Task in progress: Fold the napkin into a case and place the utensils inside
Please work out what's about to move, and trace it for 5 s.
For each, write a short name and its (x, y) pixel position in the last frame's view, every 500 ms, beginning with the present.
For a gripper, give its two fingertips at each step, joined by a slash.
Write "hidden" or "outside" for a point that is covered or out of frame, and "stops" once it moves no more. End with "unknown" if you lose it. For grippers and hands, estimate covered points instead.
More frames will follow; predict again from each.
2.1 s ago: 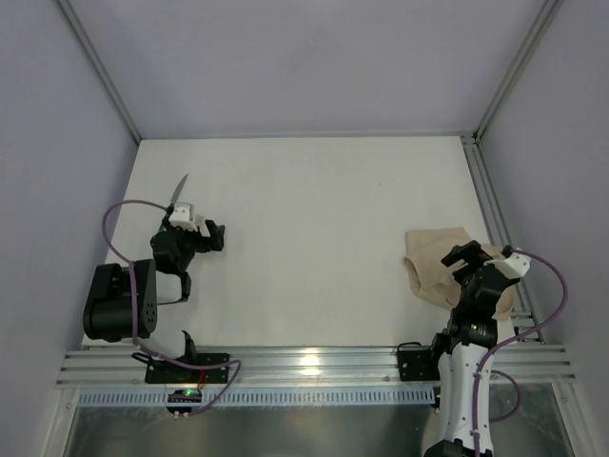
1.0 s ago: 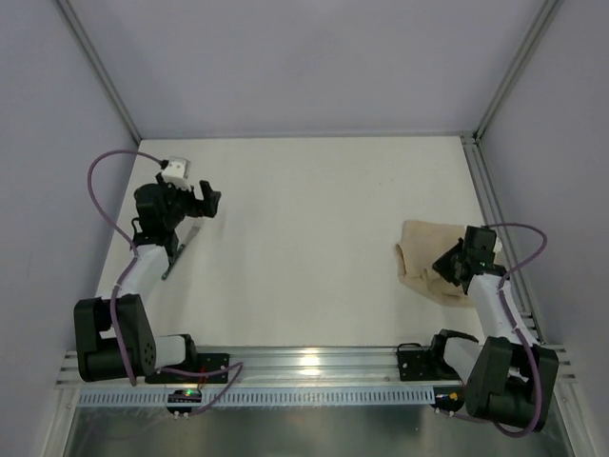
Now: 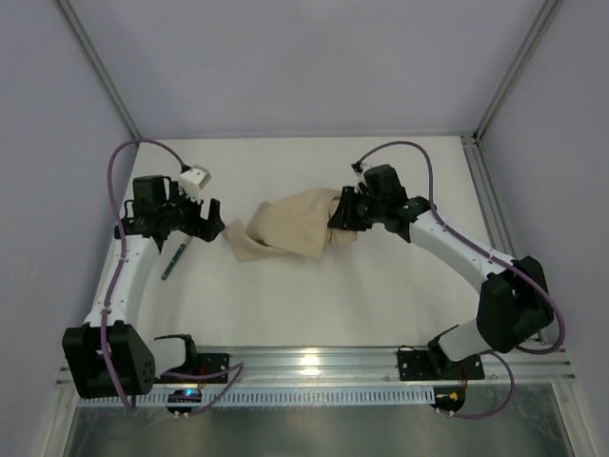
beige cloth napkin: (291, 225) (305, 240) (305, 240) (305, 240) (305, 240) (305, 241) (313, 222) (318, 222) (314, 245) (309, 229) (307, 224)
robot's left gripper: (200, 214)/(224, 226) (204, 235)/(223, 245) (203, 226)/(225, 232) (213, 221)/(230, 222) (218, 229)/(232, 230) (228, 231)/(228, 231) (218, 203)/(218, 203) (190, 162)/(190, 162) (200, 183)/(200, 183) (213, 159)/(236, 163) (255, 231)/(271, 250)
robot's right gripper: (330, 225)/(337, 225) (362, 237)/(378, 238) (343, 248)/(370, 249) (335, 246)/(357, 245) (312, 263)/(333, 262) (318, 265)/(321, 265) (326, 216)/(326, 216) (362, 181)/(362, 181) (352, 230)/(353, 230) (343, 185)/(362, 192) (365, 243)/(386, 248)

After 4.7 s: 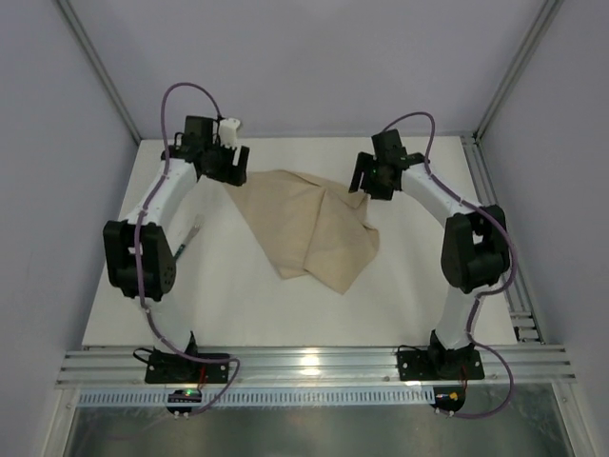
beige cloth napkin: (307, 224) (307, 224) (307, 223) (309, 223) (320, 224) (306, 209) (294, 170) (297, 165) (305, 216) (307, 229) (308, 229)
robot's left gripper: (225, 174)/(247, 181) (261, 251)/(274, 274) (276, 256)/(284, 274) (262, 249)/(262, 249) (202, 201)/(202, 201) (152, 178)/(152, 178) (180, 124)/(180, 124) (199, 163)/(199, 163) (210, 248)/(223, 259) (233, 271)/(239, 292) (231, 299)/(233, 321)
robot's right gripper: (350, 192)/(371, 198) (359, 271)/(380, 276) (347, 265)/(364, 271) (359, 262)/(359, 262) (411, 199)/(411, 199) (405, 186)/(405, 186) (382, 107)/(382, 107) (394, 156)/(394, 156) (384, 251)/(384, 251) stops

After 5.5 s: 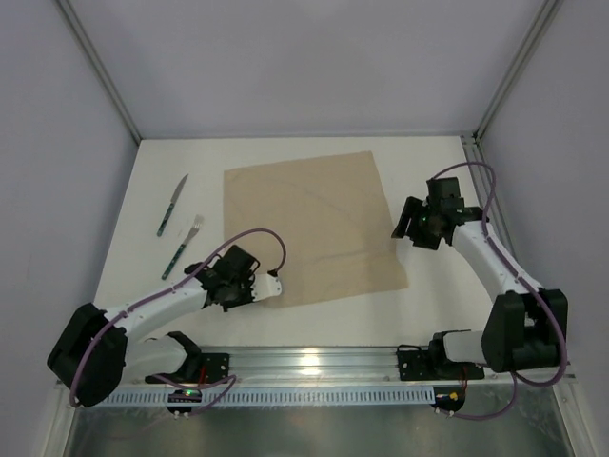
beige cloth napkin: (309, 229) (304, 226) (303, 226) (303, 225) (301, 226) (296, 236) (295, 246) (296, 247) (296, 241) stops
robot's left gripper: (237, 298)/(237, 298) (220, 284)/(220, 284) (217, 281)/(217, 281) (217, 283)/(217, 283) (217, 281)/(217, 281) (197, 270)/(197, 270) (198, 270)/(198, 270) (207, 240)/(207, 240) (209, 220)/(209, 220) (211, 212)/(211, 212) (217, 211)/(218, 212)
robot's right gripper: (393, 236)/(413, 244) (371, 223)/(390, 208) (382, 300)/(382, 277) (384, 299)/(384, 283) (385, 289)/(385, 289) (392, 286)/(392, 286) (380, 275)/(380, 275) (371, 234)/(371, 234) (369, 207)/(369, 207) (369, 199)/(369, 199) (366, 205)/(369, 202)

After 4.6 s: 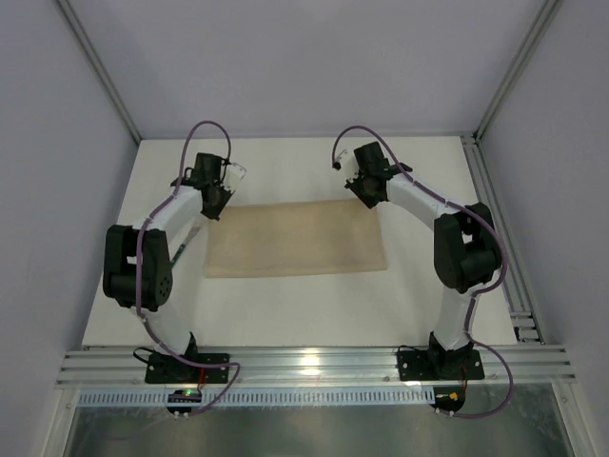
beige cloth napkin: (296, 238) (296, 238) (296, 238) (296, 238) (297, 246) (298, 263) (297, 265) (297, 266) (297, 266) (296, 263) (294, 258)
robot's left gripper: (212, 214)/(212, 214) (217, 211)/(219, 212) (204, 204)/(225, 215) (201, 255)/(220, 264) (213, 268)/(214, 269) (210, 290)/(212, 292) (202, 240)/(210, 244) (210, 230)/(218, 233) (211, 227)/(218, 229) (216, 228)/(216, 228) (211, 217)/(211, 217)
robot's right gripper: (369, 200)/(369, 200) (366, 206)/(370, 203) (372, 200)/(383, 195) (380, 260)/(392, 258) (380, 263)/(380, 263) (379, 286)/(385, 287) (382, 222)/(384, 223) (376, 222)/(383, 221) (371, 228)/(376, 228) (373, 227)/(373, 227) (374, 214)/(374, 214)

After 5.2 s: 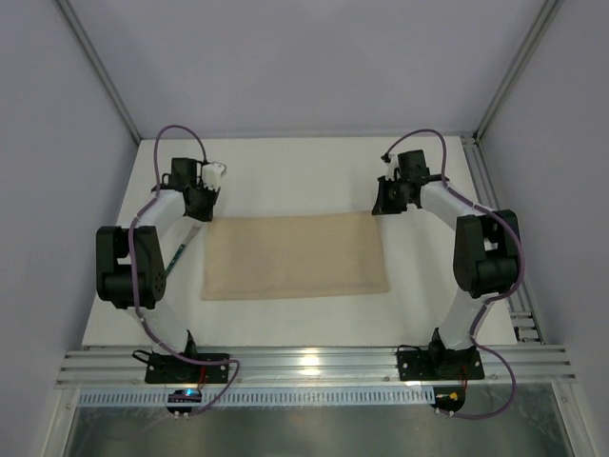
robot's left gripper: (211, 217)/(211, 217) (209, 222)/(218, 225) (210, 221)/(216, 223) (212, 290)/(216, 294) (210, 289)/(214, 292) (230, 261)/(232, 263) (283, 286)/(283, 286) (276, 291)/(276, 291) (238, 291)/(238, 291) (206, 293)/(207, 294) (190, 281)/(194, 283)
robot's right gripper: (374, 213)/(374, 213) (373, 216)/(381, 217) (384, 216)/(388, 216) (341, 289)/(341, 289) (381, 288)/(381, 288) (381, 268)/(381, 268) (350, 271)/(350, 271) (356, 282)/(356, 282) (369, 282)/(369, 282) (377, 282)/(377, 283) (377, 280)/(393, 285)

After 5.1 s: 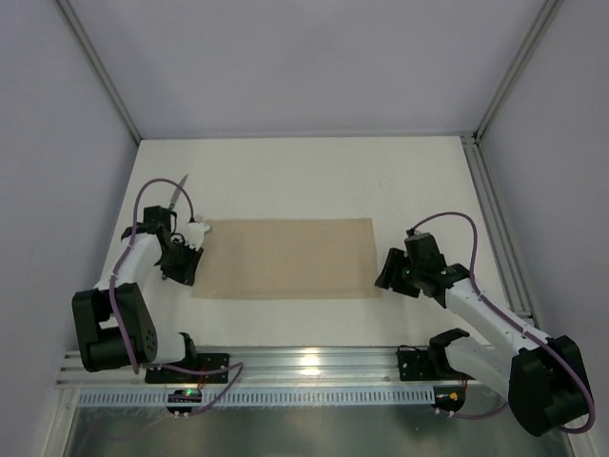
beige cloth napkin: (286, 258) (286, 258) (290, 259) (301, 262) (292, 263) (267, 265) (261, 263) stops
robot's left gripper: (189, 281)/(193, 283) (191, 286)/(196, 288) (196, 282)/(200, 284) (205, 274)/(210, 276) (213, 272)/(217, 273) (215, 272)/(218, 273) (216, 272)/(218, 272) (215, 272)/(218, 272) (205, 263)/(212, 266) (205, 270)/(216, 275) (214, 287)/(222, 292)
robot's right gripper: (377, 283)/(393, 289) (369, 289)/(376, 292) (379, 288)/(379, 288) (395, 279)/(395, 279) (358, 262)/(358, 262) (249, 270)/(249, 270) (220, 288)/(220, 288) (215, 294)/(221, 292) (245, 263)/(259, 258) (298, 228)/(310, 229) (296, 231)/(299, 231)

